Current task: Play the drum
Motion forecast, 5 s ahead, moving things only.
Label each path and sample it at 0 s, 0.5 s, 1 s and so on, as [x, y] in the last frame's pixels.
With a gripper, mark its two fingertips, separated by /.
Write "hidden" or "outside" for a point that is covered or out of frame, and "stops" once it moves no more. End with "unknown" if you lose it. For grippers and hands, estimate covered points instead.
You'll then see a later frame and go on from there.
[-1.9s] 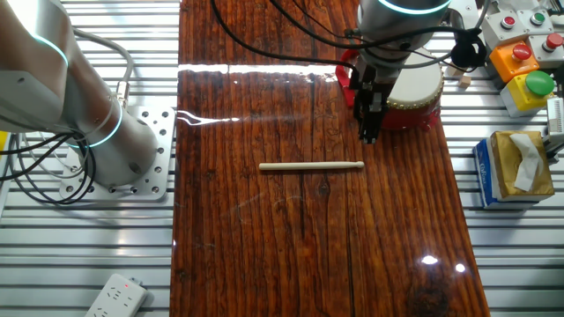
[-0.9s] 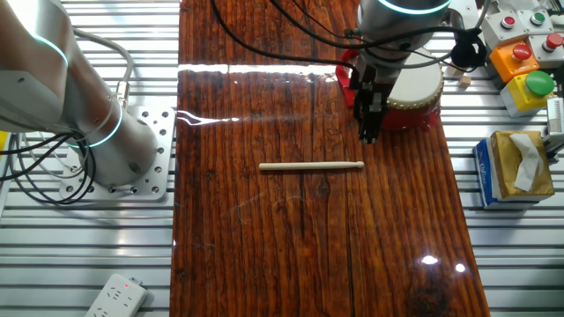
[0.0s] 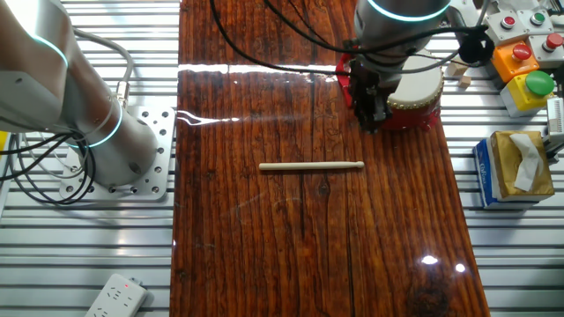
gripper: [356, 102]/[365, 132] [359, 116]/[361, 121] [357, 120]/[357, 120] [352, 127]/[352, 127] [347, 133]/[347, 135] [343, 131]/[345, 143] [343, 132]/[345, 144] [343, 132]/[345, 144] [343, 132]/[345, 144] [337, 141]/[339, 150] [339, 142]/[339, 142]

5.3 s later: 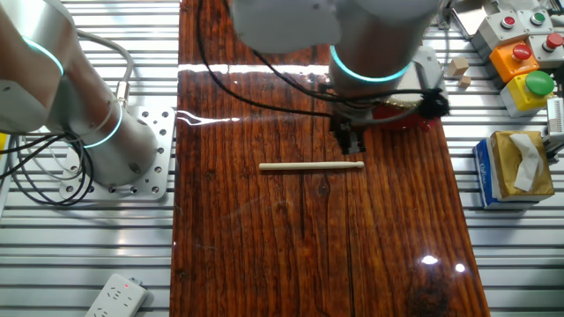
gripper: [342, 142]/[342, 142] [337, 140]/[338, 147] [331, 139]/[334, 157] [328, 144]/[331, 162] [326, 145]/[329, 163] [326, 150]/[328, 159] [327, 150]/[329, 159] [327, 151]/[328, 160] [326, 151]/[328, 160] [327, 146]/[329, 164] [326, 146]/[328, 164]

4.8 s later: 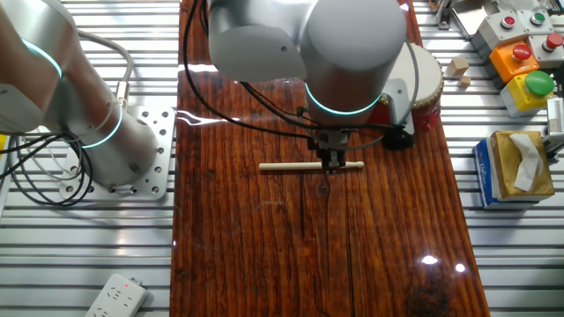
gripper: [326, 146]/[328, 164] [325, 148]/[327, 165] [318, 157]/[320, 175] [317, 158]/[319, 175] [317, 158]/[319, 175] [318, 162]/[319, 171] [319, 162]/[319, 171] [318, 162]/[318, 171] [317, 162]/[317, 171] [301, 157]/[301, 166] [297, 158]/[297, 166]

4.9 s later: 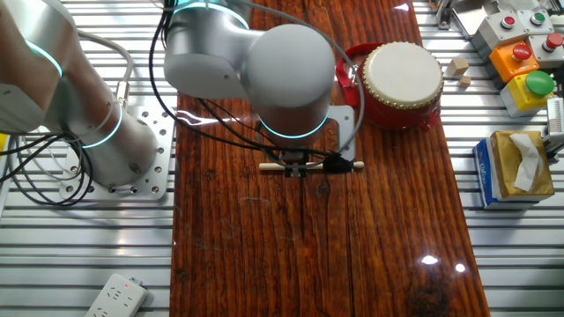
wooden drumstick: [311, 166] [311, 165] [311, 165] [311, 165] [313, 165] [314, 158] [316, 151] [318, 145] [321, 138] [331, 121] [353, 103]
gripper: [297, 157]/[297, 166] [296, 160]/[296, 168] [295, 162]/[295, 171] [294, 165]/[294, 170] [296, 165]/[296, 170] [297, 158]/[297, 163] [298, 152]/[299, 157] [302, 145]/[302, 151] [305, 136]/[305, 141] [311, 123]/[312, 129] [334, 103]/[334, 109]

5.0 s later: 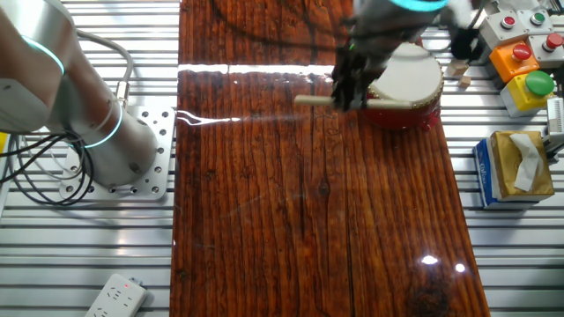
wooden drumstick: [353, 103] [366, 80] [375, 66] [372, 81] [371, 79] [372, 74] [373, 72] [376, 76] [375, 76] [375, 79] [380, 103]
gripper: [335, 101]/[336, 107] [351, 76]/[351, 81] [358, 63]/[359, 68] [355, 79]/[355, 85] [353, 79]/[353, 84] [354, 71]/[354, 77] [357, 68]/[357, 74] [359, 76]/[360, 81] [355, 70]/[355, 75] [356, 76]/[357, 81] [365, 108]/[366, 114]

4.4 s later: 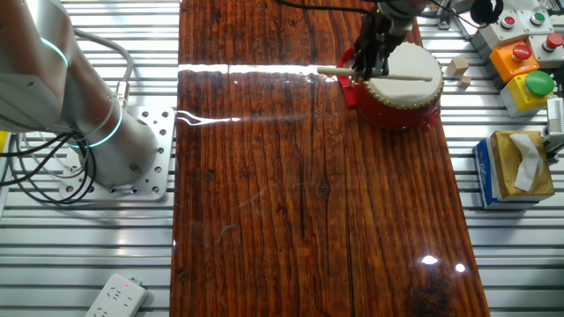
wooden drumstick: [375, 75] [379, 98] [383, 121] [388, 144] [385, 142] [376, 146] [366, 155] [363, 161] stops
gripper: [356, 73]/[357, 78] [363, 102]/[364, 107] [369, 128]/[370, 133] [369, 144]/[370, 150] [366, 143]/[367, 149] [360, 146]/[361, 152] [348, 156]/[348, 162] [347, 164]/[348, 169] stops

